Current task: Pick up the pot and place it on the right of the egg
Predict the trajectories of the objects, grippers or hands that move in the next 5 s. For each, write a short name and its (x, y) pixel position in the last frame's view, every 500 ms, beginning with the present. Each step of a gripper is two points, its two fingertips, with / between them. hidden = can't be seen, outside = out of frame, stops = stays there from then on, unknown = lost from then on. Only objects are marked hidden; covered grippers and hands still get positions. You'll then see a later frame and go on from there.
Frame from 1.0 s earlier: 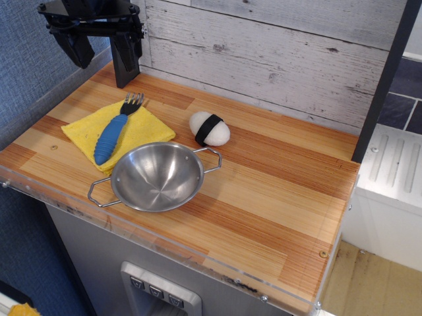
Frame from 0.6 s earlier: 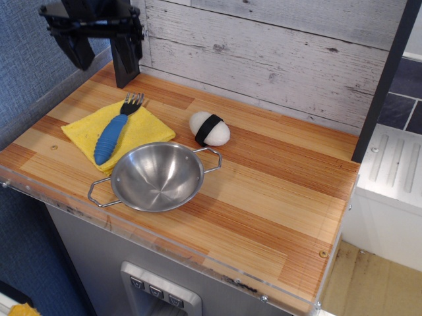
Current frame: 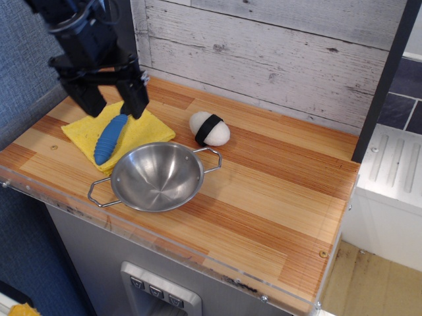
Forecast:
steel pot with two handles: (158, 177) (158, 177) (158, 177) (158, 177) (159, 177) (182, 158) (206, 138) (234, 123) (284, 128) (290, 143) (290, 146)
yellow folded cloth: (117, 134) (117, 134) (117, 134) (118, 135) (122, 140) stops
black robot gripper: (95, 117)/(137, 118) (97, 148)/(133, 151) (106, 166)/(140, 168) (114, 172)/(141, 176) (127, 181)/(133, 182) (147, 164)/(153, 165) (167, 147)/(173, 147) (193, 134)/(199, 134) (245, 136)/(251, 136) (253, 149)/(259, 149) (249, 152)/(263, 152)

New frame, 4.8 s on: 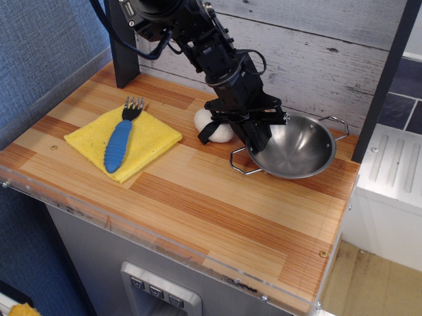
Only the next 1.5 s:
white egg with black band: (214, 126) (210, 128) (207, 126) (206, 124)
black robot gripper: (255, 152)/(260, 151) (241, 152)/(266, 153) (228, 139)/(265, 142) (217, 112)/(259, 115)

